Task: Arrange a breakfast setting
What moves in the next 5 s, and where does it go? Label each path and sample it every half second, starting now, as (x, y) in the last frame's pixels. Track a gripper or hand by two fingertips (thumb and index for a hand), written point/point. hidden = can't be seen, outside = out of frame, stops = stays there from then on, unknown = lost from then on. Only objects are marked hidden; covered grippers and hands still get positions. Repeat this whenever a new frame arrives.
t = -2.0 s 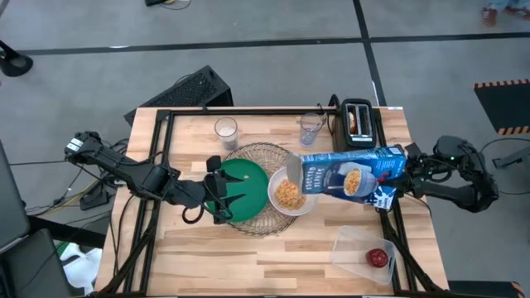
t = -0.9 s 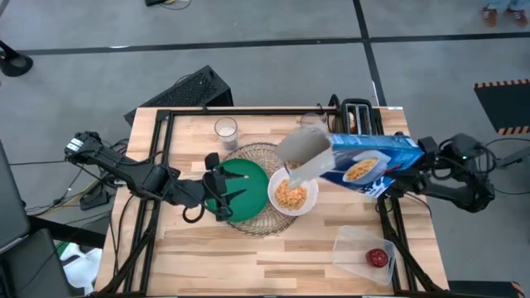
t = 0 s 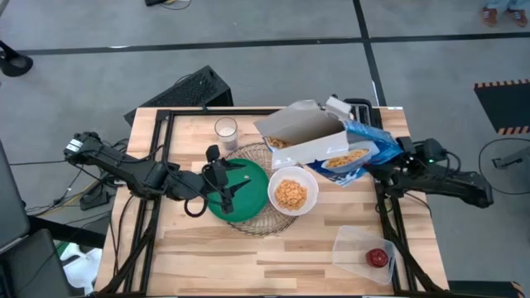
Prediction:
blue cereal box: (329, 143) (315, 140) (298, 149) (287, 157) (277, 163) (270, 163) (261, 162) (253, 158) (230, 139) (193, 105) (181, 100)
robot's left gripper: (247, 167)/(251, 180) (242, 152)/(253, 177) (252, 159)/(261, 184) (275, 164)/(282, 191) (275, 162)/(282, 185) (270, 169)/(275, 183) (258, 166)/(262, 180) (251, 163)/(255, 178) (232, 147)/(237, 160) (193, 118)/(204, 127) (174, 108)/(186, 113)
robot's right gripper: (363, 163)/(356, 144) (348, 160)/(341, 141) (336, 166)/(329, 146) (325, 177)/(319, 156) (309, 179)/(303, 157) (307, 184)/(299, 159) (307, 179)/(299, 155) (311, 172)/(305, 147) (318, 160)/(314, 136) (317, 189)/(308, 167) (322, 215)/(308, 193)

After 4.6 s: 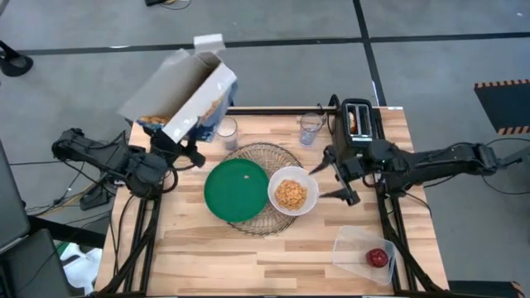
blue cereal box: (185, 99) (179, 101) (173, 103) (174, 108) (175, 113) (176, 118) stops
robot's left gripper: (188, 115)/(200, 123) (171, 110)/(183, 115) (171, 128)/(182, 131) (178, 140)/(188, 143) (176, 142)/(188, 146) (177, 147)/(194, 154) (172, 152)/(190, 159) (176, 166)/(192, 174) (189, 180)/(201, 192) (216, 179)/(223, 196) (243, 192)/(246, 214)
robot's right gripper: (319, 197)/(309, 174) (321, 214)/(308, 192) (320, 213)/(307, 191) (320, 212)/(307, 191) (315, 214)/(303, 193) (313, 212)/(302, 191) (313, 213)/(302, 191) (313, 213)/(302, 191) (313, 213)/(302, 191) (315, 215)/(302, 195) (301, 186)/(300, 167)

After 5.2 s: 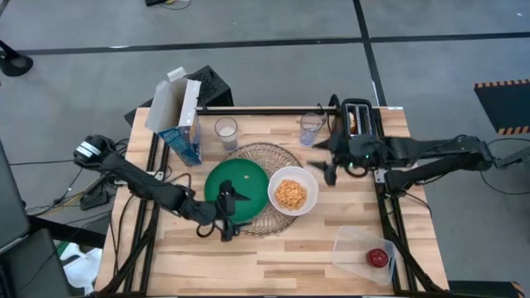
bystander's hand: outside outside outside outside outside outside outside outside outside (441, 20)/(442, 25) (392, 13)/(395, 18)
robot's left gripper: (251, 201)/(252, 222) (260, 215)/(259, 235) stops
robot's right gripper: (307, 161)/(312, 145) (344, 122)/(356, 114) (350, 116)/(364, 110) (352, 117)/(359, 114) (349, 119)/(357, 116) (348, 122)/(355, 119) (351, 123)/(358, 120) (348, 122)/(354, 120) (349, 124)/(354, 122) (352, 121)/(355, 120) (354, 114)/(357, 113)

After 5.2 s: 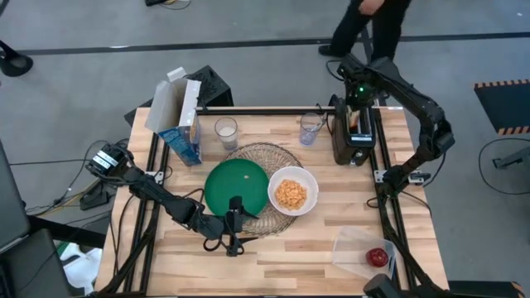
bagel half: (354, 116) (351, 108) (341, 101) (325, 100) (302, 109) (275, 128) (249, 156) (241, 171) (234, 185) stops
bystander's hand: (359, 9)/(363, 13) (349, 6)/(352, 10) (340, 1)/(344, 3) outside (413, 3)/(418, 7) (477, 4)/(482, 7) (491, 22)/(496, 26) outside outside outside (474, 34)/(477, 39)
robot's left gripper: (259, 219)/(258, 237) (259, 219)/(258, 237) (259, 219)/(258, 237) (259, 219)/(258, 236) (258, 217)/(257, 235) (245, 211)/(247, 228) (235, 204)/(236, 221) stops
robot's right gripper: (355, 111)/(358, 110) (355, 103)/(358, 102) (348, 97)/(351, 95) (332, 99)/(335, 97) (308, 104)/(311, 102) (280, 125)/(281, 122) (254, 150)/(255, 147) (241, 172)/(241, 170) (238, 179)/(238, 177) stops

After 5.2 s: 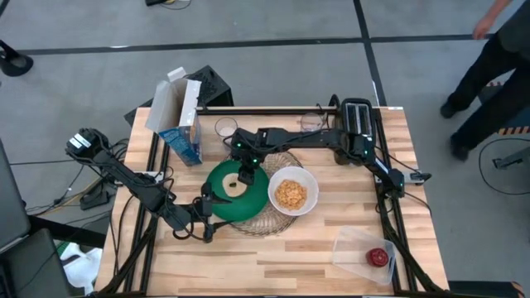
bystander's hand: (474, 34)/(477, 39) (469, 99)/(472, 108) (465, 165)/(466, 177) outside outside outside outside outside outside outside outside
robot's left gripper: (233, 203)/(234, 220) (233, 203)/(234, 221) (233, 203)/(234, 221) (233, 202)/(234, 219) (236, 197)/(237, 214) (237, 205)/(237, 222) (238, 208)/(237, 225) (238, 211)/(237, 228) stops
robot's right gripper: (237, 180)/(239, 172) (242, 175)/(242, 165) (267, 178)/(267, 167) (297, 191)/(298, 179) (322, 214)/(325, 203) (341, 233)/(348, 224) (364, 247)/(377, 238) (369, 252)/(382, 241) (370, 256)/(388, 244) (374, 269)/(393, 254) (371, 265)/(389, 252)

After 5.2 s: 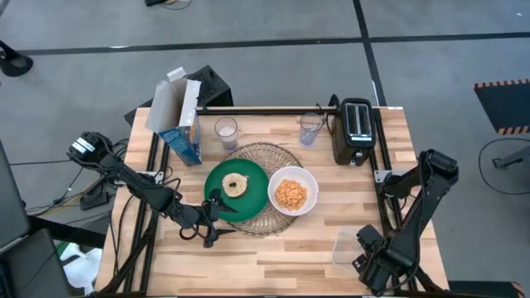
red apple: hidden hidden hidden hidden (341, 239) (322, 226) (302, 209) (288, 183) (284, 160) (277, 148) hidden
robot's left gripper: (238, 213)/(236, 230) (238, 213)/(236, 230) (238, 213)/(236, 230) (238, 213)/(236, 230) (238, 213)/(236, 230) (237, 215)/(235, 232) (235, 219)/(233, 236) (235, 223)/(231, 240) stops
robot's right gripper: (371, 262)/(389, 249) (371, 265)/(388, 252) (369, 265)/(385, 253) (371, 262)/(384, 250) (347, 249)/(358, 234) (322, 231)/(331, 215) (302, 217)/(308, 201) (288, 191)/(294, 175) (283, 167)/(291, 151) (280, 153)/(288, 138) (272, 146)/(281, 132)

